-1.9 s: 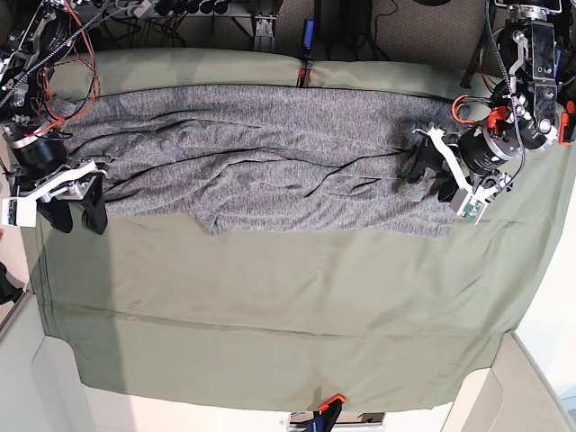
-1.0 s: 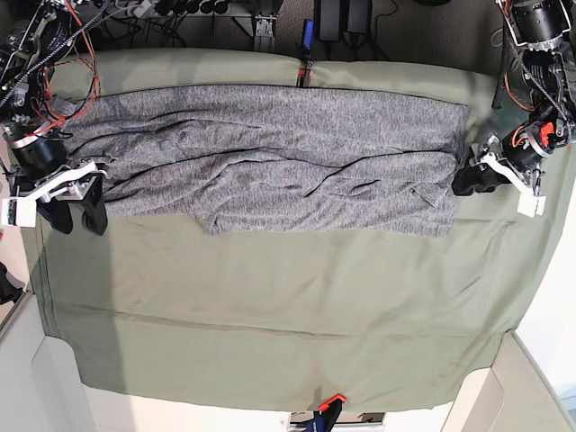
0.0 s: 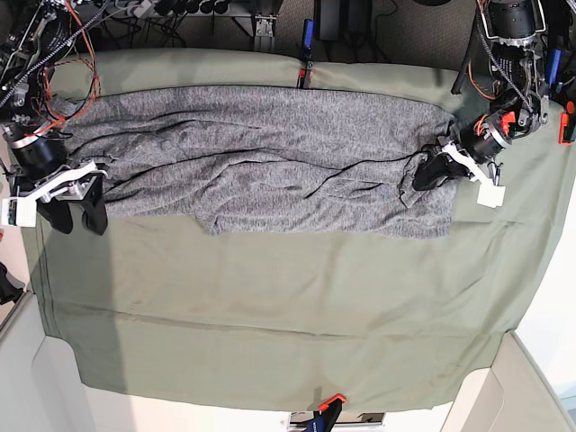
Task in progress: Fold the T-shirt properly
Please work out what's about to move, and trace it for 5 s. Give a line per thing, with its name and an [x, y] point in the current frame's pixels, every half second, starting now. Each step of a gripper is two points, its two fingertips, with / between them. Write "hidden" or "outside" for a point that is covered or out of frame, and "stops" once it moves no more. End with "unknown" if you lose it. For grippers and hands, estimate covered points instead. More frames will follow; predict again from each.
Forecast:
grey heathered T-shirt: [259, 158] [241, 158] [215, 157] [191, 156] stops
robot's left gripper: [417, 180]/[415, 180] [414, 198]/[410, 197] [304, 170]/[300, 167] [212, 175]/[209, 172] [202, 181]/[179, 154] [214, 164]/[195, 130] [288, 194]/[277, 182] [250, 152]/[249, 151] [192, 127]/[192, 126] [201, 138]/[200, 137] [242, 172]/[241, 171]
robot's right gripper: [92, 234]/[65, 233] [93, 234]/[65, 233] [92, 234]/[64, 233] [88, 232]/[59, 231] [82, 231]/[54, 231] [39, 217]/[14, 214] [43, 201]/[21, 195] [45, 200]/[23, 194] [55, 187]/[32, 183] [81, 169]/[57, 168] [77, 174]/[75, 174]

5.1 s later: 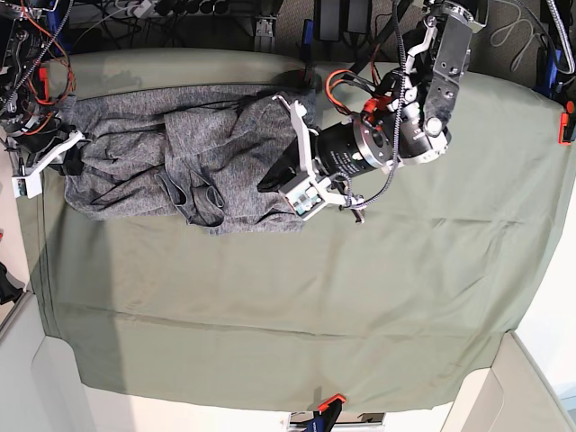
grey heathered T-shirt: [189, 156] [213, 159] [236, 160] [240, 159] [242, 159] [250, 159] [266, 162] [263, 160] [262, 160] [261, 160] [277, 167]
robot's left gripper: [255, 180]/[254, 179] [340, 196]/[339, 195] [357, 168]/[356, 167] [351, 165]/[350, 164] [363, 173]/[363, 172] [360, 172]/[360, 171] [385, 182]/[384, 181] [382, 174]/[381, 173] [348, 139]/[347, 138] [285, 80]/[284, 79] [299, 117]/[298, 116]
robot's right gripper: [76, 177]/[74, 177] [110, 220]/[108, 220] [265, 212]/[263, 213] [362, 168]/[333, 190] [187, 234]/[186, 234] [252, 162]/[251, 162] [325, 137]/[324, 138] [319, 154]/[295, 175] [222, 255]/[190, 267] [181, 272]/[180, 272] [215, 262]/[214, 262]

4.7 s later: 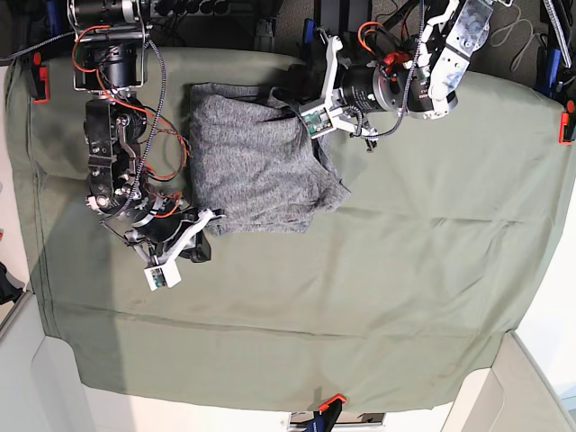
grey heathered T-shirt: [261, 160] [288, 171] [318, 181] [340, 194] [344, 196] [375, 187] [385, 176] stops
robot's left gripper: [294, 95]/[294, 94] [300, 128]/[299, 127] [392, 190]/[392, 189] [414, 221]/[414, 220] [426, 211]/[426, 211] [426, 212]/[426, 211] [448, 231]/[445, 227] [507, 226]/[500, 223] [493, 107]/[484, 100] outside outside
robot's right gripper: [202, 262]/[201, 262] [214, 262]/[214, 262] [213, 261]/[213, 261] [214, 250]/[214, 250] [249, 212]/[249, 213] [326, 182]/[326, 182] [341, 175]/[341, 175] [209, 188]/[209, 188] [161, 84]/[161, 84] outside outside

